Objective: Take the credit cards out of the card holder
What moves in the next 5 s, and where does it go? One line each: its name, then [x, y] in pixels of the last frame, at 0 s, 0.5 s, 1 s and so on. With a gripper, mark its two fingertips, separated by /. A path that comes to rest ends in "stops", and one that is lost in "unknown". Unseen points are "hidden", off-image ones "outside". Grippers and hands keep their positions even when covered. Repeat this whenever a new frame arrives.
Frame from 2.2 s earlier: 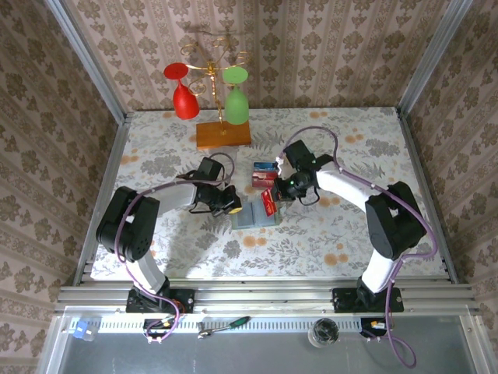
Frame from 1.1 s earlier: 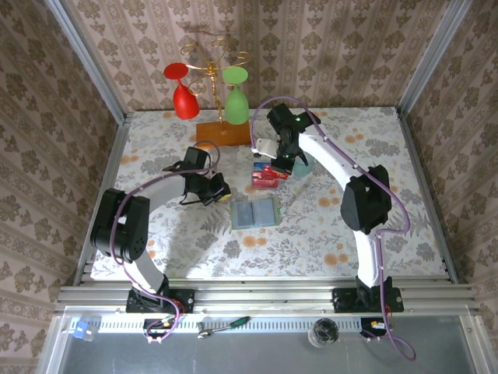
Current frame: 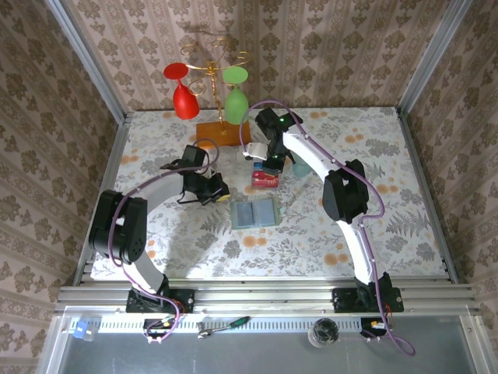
robot's left gripper: [228, 195]/[228, 195] [229, 192]/[230, 191] [231, 205]/[231, 205] [234, 213]/[234, 213] stops
robot's right gripper: [270, 172]/[271, 169] [272, 170]/[274, 167] [270, 189]/[271, 188] [258, 195]/[261, 195] [251, 200]/[256, 200] [246, 203]/[253, 205] [244, 207]/[251, 209] [244, 210]/[251, 212] stops

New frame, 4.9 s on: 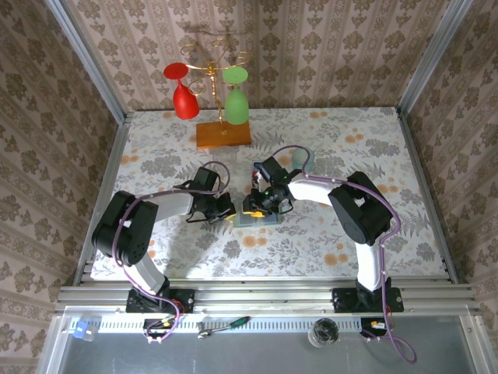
robot's left gripper: [235, 214]/[235, 214] [235, 214]/[235, 214] [235, 214]/[235, 214] [235, 213]/[235, 213] [235, 208]/[237, 207] [240, 206]/[245, 203] [241, 210]/[246, 206] [244, 210]/[247, 208] [247, 208]/[250, 206] [256, 202]/[260, 200] [264, 204]/[271, 199]
robot's right gripper: [244, 212]/[251, 214] [246, 213]/[253, 215] [249, 214]/[257, 215] [251, 212]/[257, 214] [252, 212]/[257, 214] [252, 211]/[257, 214] [252, 211]/[257, 214] [252, 211]/[257, 214] [259, 204]/[264, 207] [268, 204]/[274, 207] [276, 202]/[283, 205]

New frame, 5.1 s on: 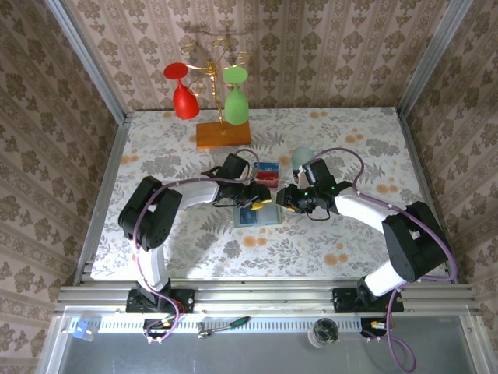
robot's left gripper: [264, 204]/[271, 200] [260, 204]/[265, 200] [245, 207]/[250, 203] [242, 209]/[244, 208] [243, 209]/[243, 209] [241, 212]/[241, 212] stops
robot's right gripper: [276, 202]/[283, 204] [274, 206]/[279, 208] [258, 206]/[263, 208] [253, 207]/[258, 209] [256, 210]/[261, 212] [256, 210]/[261, 211] [254, 209]/[259, 211] [249, 208]/[255, 210] [247, 210]/[251, 211] [249, 212]/[254, 214] [251, 212]/[256, 213]

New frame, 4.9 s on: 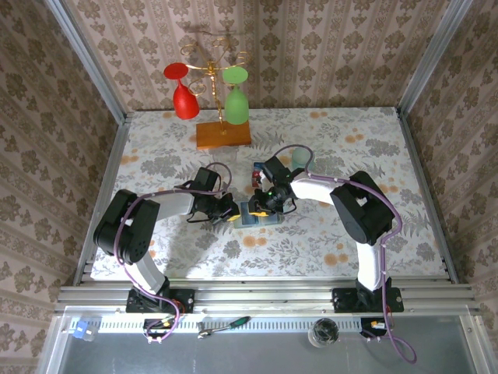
blue credit card: [249, 213] [250, 213] [250, 213] [250, 213] [250, 213] [250, 213] [249, 213] [249, 213] [249, 213] [251, 211] [259, 210]
robot's right gripper: [251, 212]/[256, 213] [252, 212]/[257, 213] [253, 209]/[259, 210] [256, 209]/[261, 210] [254, 209]/[259, 210] [254, 210]/[260, 211] [254, 211]/[258, 212] [254, 211]/[257, 212] [255, 211]/[256, 212] [258, 209]/[259, 209] [265, 205]/[265, 206]

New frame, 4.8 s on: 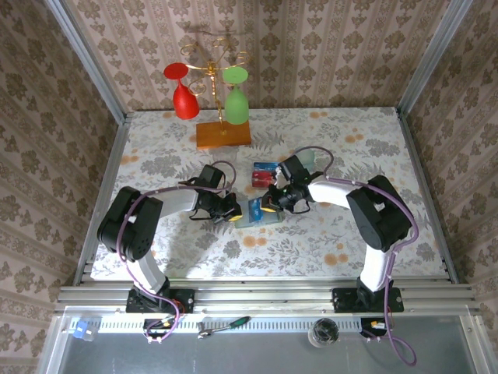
blue credit card: [256, 210] [262, 210] [262, 210] [262, 210] [265, 202] [273, 190] [272, 171] [269, 163] [267, 166] stops
robot's left gripper: [241, 216]/[241, 216] [239, 214]/[240, 214] [242, 212]/[242, 212] [245, 212]/[245, 212] [243, 211]/[244, 211] [242, 211]/[242, 211] [231, 207]/[231, 207] [224, 209]/[224, 209] [221, 211]/[221, 211] [202, 207]/[211, 201] [167, 199]/[190, 187]
robot's right gripper: [262, 207]/[263, 207] [267, 206]/[267, 206] [265, 206]/[265, 206] [265, 207]/[265, 207] [268, 199]/[268, 199] [276, 189]/[276, 189] [274, 168]/[274, 168] [271, 156]/[271, 156] [270, 160]/[271, 156] [281, 167]/[287, 154] [312, 170]/[335, 155]

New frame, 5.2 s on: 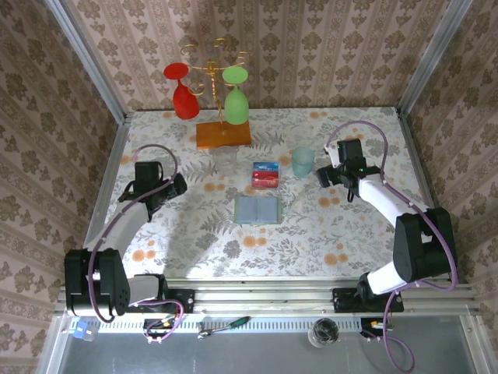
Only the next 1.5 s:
robot's left gripper: [154, 194]/[179, 183] [141, 179]/[168, 173] [145, 189]/[172, 185] [147, 179]/[174, 177]
robot's right gripper: [324, 173]/[350, 162] [338, 176]/[366, 175] [333, 172]/[360, 172] [332, 172]/[358, 172]

